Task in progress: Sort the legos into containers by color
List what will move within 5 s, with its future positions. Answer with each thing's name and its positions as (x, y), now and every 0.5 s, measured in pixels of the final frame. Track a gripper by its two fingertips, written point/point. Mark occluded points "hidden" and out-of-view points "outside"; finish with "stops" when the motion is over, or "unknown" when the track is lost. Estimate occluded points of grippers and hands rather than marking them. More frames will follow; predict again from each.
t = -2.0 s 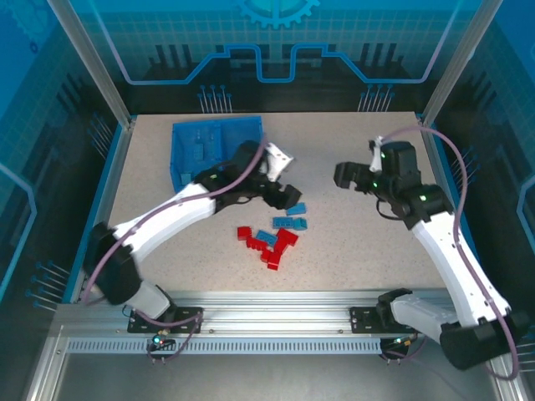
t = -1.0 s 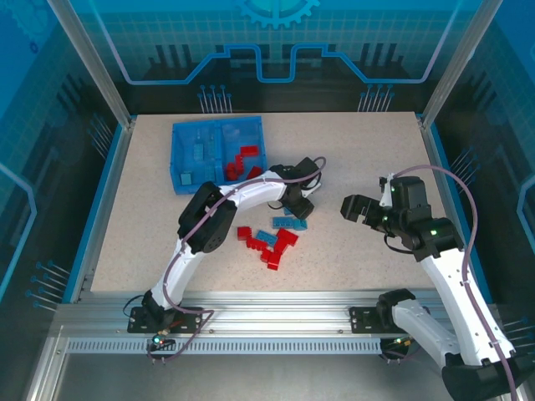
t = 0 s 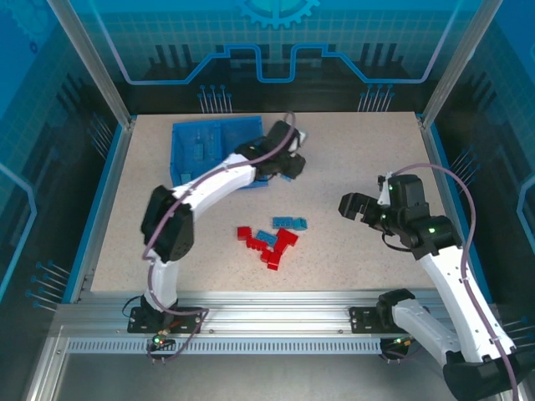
blue rectangular lego brick: (286, 173) (236, 170) (196, 168) (196, 169) hidden (196, 169) stops
red square lego brick: (244, 233) (244, 233) (244, 233) (244, 233) (244, 233) hidden hidden hidden hidden (237, 129) hidden
robot's left gripper: (289, 161)/(298, 164) (191, 130)/(200, 128) (191, 159)/(203, 156) (185, 136)/(201, 131) (226, 194)/(238, 215) (224, 228)/(232, 262) (211, 224)/(224, 256) (212, 225)/(224, 257) (208, 217)/(224, 248) (202, 210)/(223, 238) (200, 208)/(223, 235)
robot's right gripper: (344, 204)/(371, 214) (301, 208)/(329, 206) (301, 209)/(331, 207) (300, 207)/(330, 205) (278, 215)/(304, 206) (255, 237)/(274, 222) (237, 242)/(250, 225) (240, 238)/(245, 231) (241, 188)/(247, 183) (234, 142)/(241, 138) (230, 154)/(241, 149)

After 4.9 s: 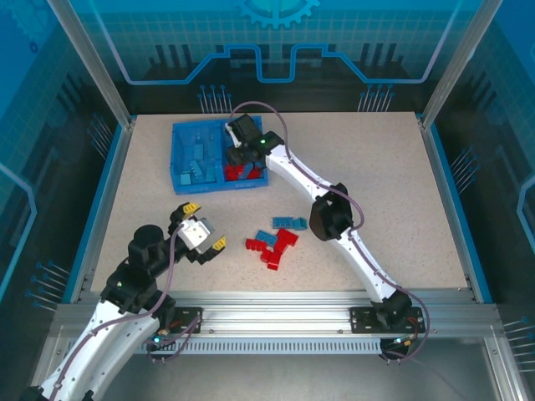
long blue lego brick: (283, 222) (283, 222) (283, 222) hidden hidden hidden hidden hidden hidden (206, 160) (206, 160)
robot's left gripper: (200, 208)/(223, 235) (207, 188)/(231, 204) (267, 199)/(288, 210) (267, 221)/(292, 226) (267, 223)/(293, 228) (267, 222)/(285, 225) (255, 189)/(275, 190) (184, 161)/(201, 155) (186, 159)/(207, 151) (194, 145)/(217, 142) (208, 231)/(219, 268)
robot's right gripper: (231, 157)/(243, 152) (247, 140)/(263, 135) (326, 185)/(351, 185) (329, 193)/(356, 195) (329, 193)/(356, 195) (328, 194)/(355, 196) (327, 194)/(353, 197) (326, 194)/(352, 197) (325, 194)/(352, 197) (285, 219)/(309, 209) (253, 245)/(263, 231)

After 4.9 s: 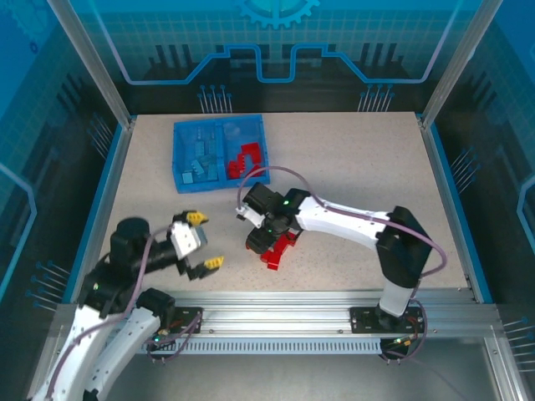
long red lego brick: (256, 245) (256, 245) (259, 246) hidden hidden hidden (238, 170) stops
robot's left gripper: (208, 220)/(223, 255) (213, 242)/(219, 279) (214, 243)/(220, 279) (211, 225)/(226, 258) (206, 205)/(230, 219) (207, 205)/(232, 212) (254, 212)/(279, 220) (295, 210)/(319, 223) (296, 217)/(305, 236) (300, 223)/(303, 230) (287, 185)/(293, 191)
robot's right gripper: (255, 245)/(267, 230) (244, 249)/(250, 237) (252, 249)/(254, 244) (246, 179)/(250, 175) (232, 154)/(237, 151) (231, 153)/(241, 148) (321, 158)/(341, 159) (351, 199)/(380, 209) (350, 202)/(379, 211) (349, 202)/(378, 212) (333, 198)/(359, 204)

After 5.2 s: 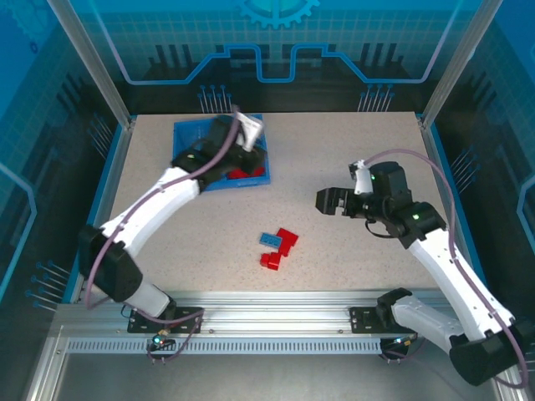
blue studded lego brick: (270, 240) (270, 240) (270, 240) (270, 240) (270, 240) hidden hidden hidden hidden (189, 169) (189, 169)
robot's left gripper: (253, 150)/(262, 154) (194, 155)/(202, 153) (193, 154)/(206, 150) (215, 159)/(232, 172) (211, 228)/(221, 264) (215, 234)/(222, 269) (203, 203)/(225, 230) (191, 183)/(220, 193) (191, 188)/(220, 196) (211, 197)/(237, 207) (273, 222)/(296, 236)
robot's right gripper: (318, 198)/(344, 199) (301, 197)/(326, 196) (303, 198)/(329, 196) (274, 232)/(293, 216) (262, 242)/(271, 228) (269, 243)/(272, 236) (240, 199)/(245, 193) (201, 157)/(207, 152) (194, 165)/(205, 156) (238, 147)/(252, 139) (330, 197)/(360, 200)

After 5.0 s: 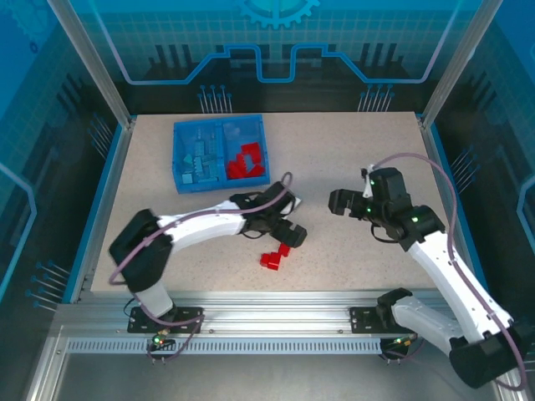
robot's left gripper: (275, 222)/(299, 237) (277, 230)/(297, 242) (275, 218)/(291, 226) (236, 149)/(254, 149) (234, 156)/(257, 155) (229, 153)/(254, 164) (235, 224)/(242, 259) (240, 229)/(242, 265) (228, 215)/(240, 249) (194, 183)/(224, 203) (193, 189)/(223, 205)
robot's right gripper: (334, 198)/(364, 202) (338, 201)/(367, 206) (333, 201)/(361, 207) (303, 213)/(329, 211) (302, 211)/(329, 208) (282, 235)/(305, 226) (274, 243)/(297, 242) (285, 244)/(293, 244) (268, 182)/(276, 178) (236, 140)/(243, 135) (231, 143)/(242, 135)

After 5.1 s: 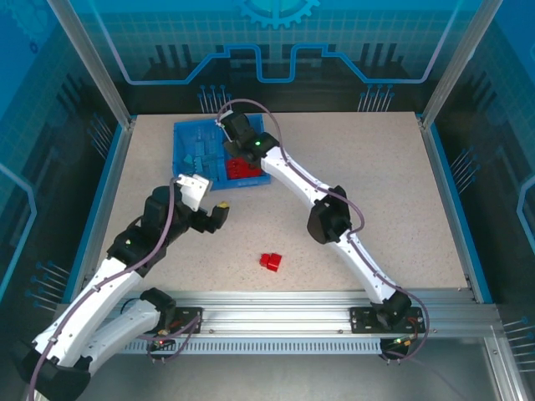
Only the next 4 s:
small red lego brick: (265, 260) (265, 260) (265, 260) (264, 260) hidden hidden hidden (240, 143) (240, 143)
robot's left gripper: (193, 188)/(223, 204) (236, 225)/(260, 228) (251, 254)/(271, 257) (258, 255)/(270, 256) (254, 260)/(264, 261) (250, 231)/(258, 232) (231, 136)/(238, 136) (230, 128)/(243, 127) (220, 138)/(234, 142)
robot's right gripper: (232, 142)/(243, 135) (304, 162)/(326, 158) (311, 190)/(337, 188) (311, 190)/(336, 190) (310, 192)/(335, 192) (295, 204)/(317, 200) (295, 199)/(318, 193) (298, 198)/(322, 192) (274, 233)/(298, 227)

